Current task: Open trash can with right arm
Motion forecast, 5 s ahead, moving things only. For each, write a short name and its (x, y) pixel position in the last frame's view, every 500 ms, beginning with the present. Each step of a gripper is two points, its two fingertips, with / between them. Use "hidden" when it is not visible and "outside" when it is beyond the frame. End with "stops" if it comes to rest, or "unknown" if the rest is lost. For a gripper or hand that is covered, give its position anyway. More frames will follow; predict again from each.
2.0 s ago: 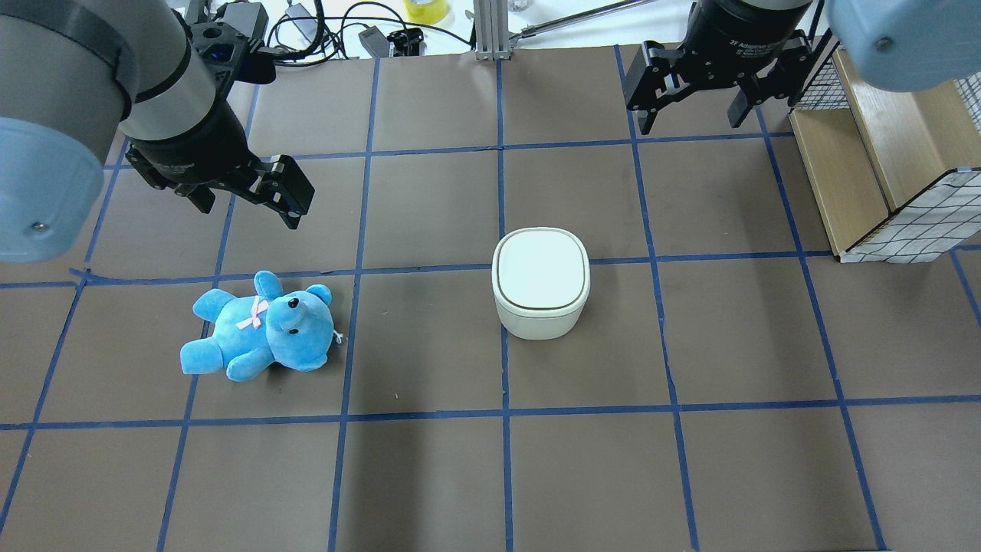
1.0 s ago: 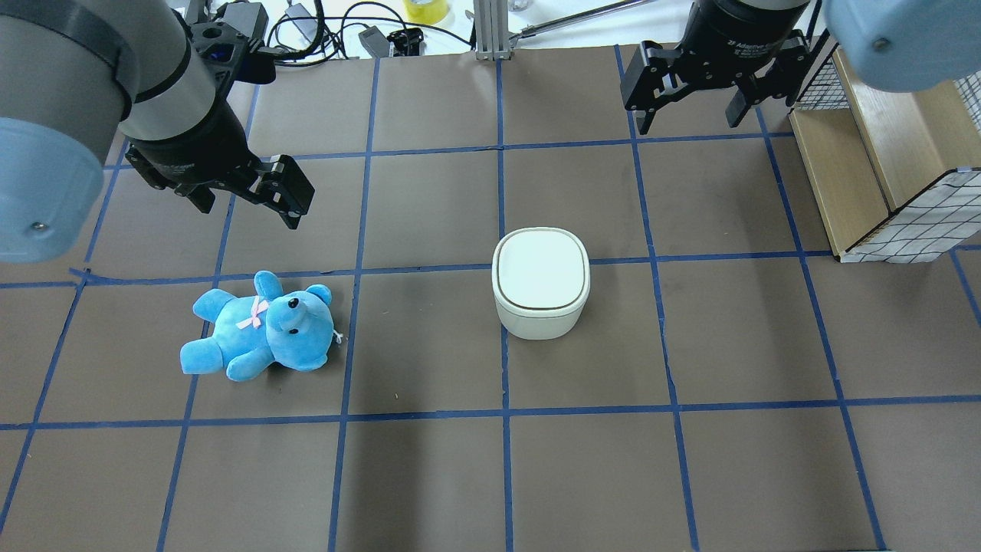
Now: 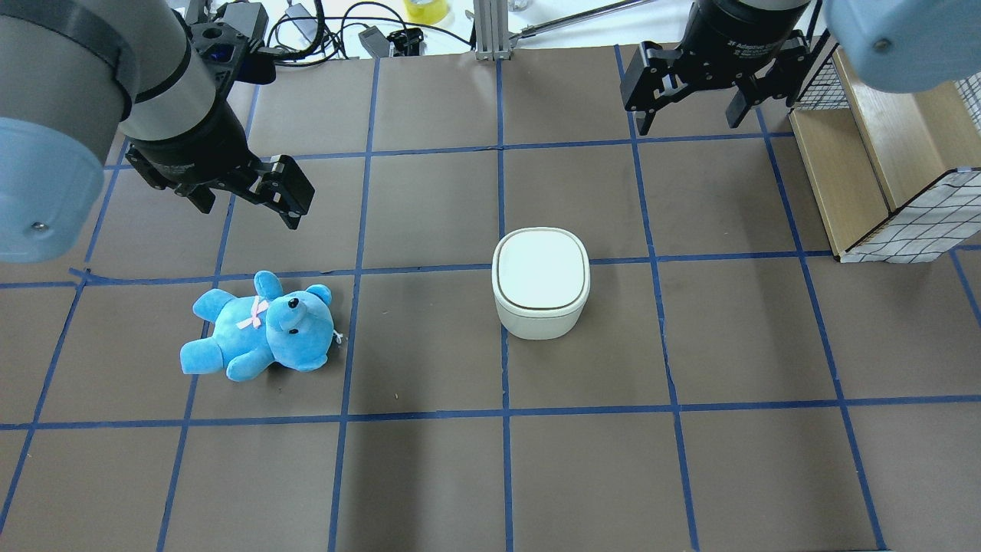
robot's right gripper: (645, 127)/(728, 121) (645, 127)/(728, 121) (645, 127)/(728, 121) (645, 128)/(728, 122) (657, 136)/(715, 131) (672, 159)/(673, 159) (609, 219)/(610, 219) (578, 248)/(578, 248) (575, 266)/(575, 266) (574, 272)/(574, 272) (575, 280)/(575, 280)

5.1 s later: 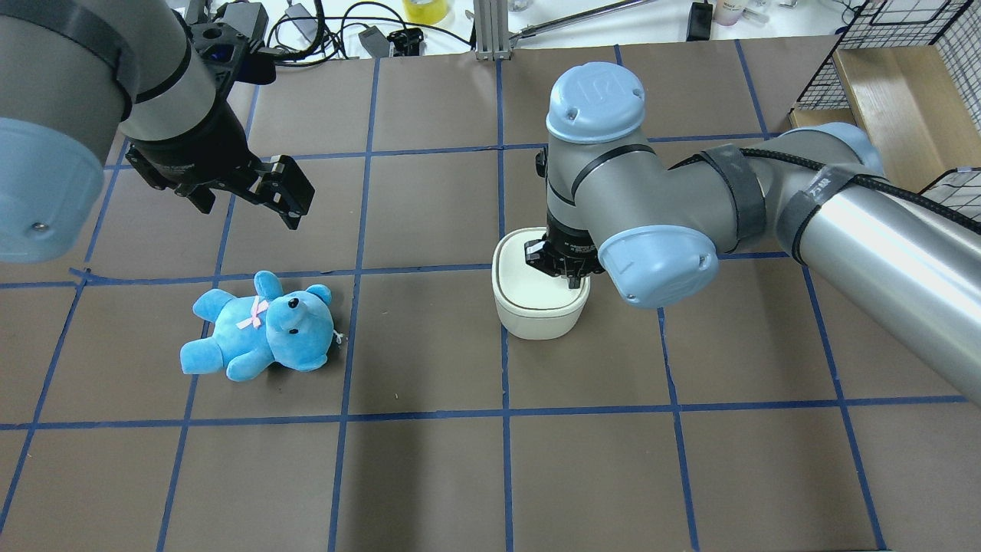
robot's right gripper: (575, 281)/(575, 281) (575, 284)/(576, 284) (575, 284)/(576, 284) (581, 272)/(581, 272) (588, 260)/(588, 260) (596, 233)/(596, 233) (633, 175)/(639, 174) (651, 121)/(705, 117) (649, 106)/(731, 101) stops

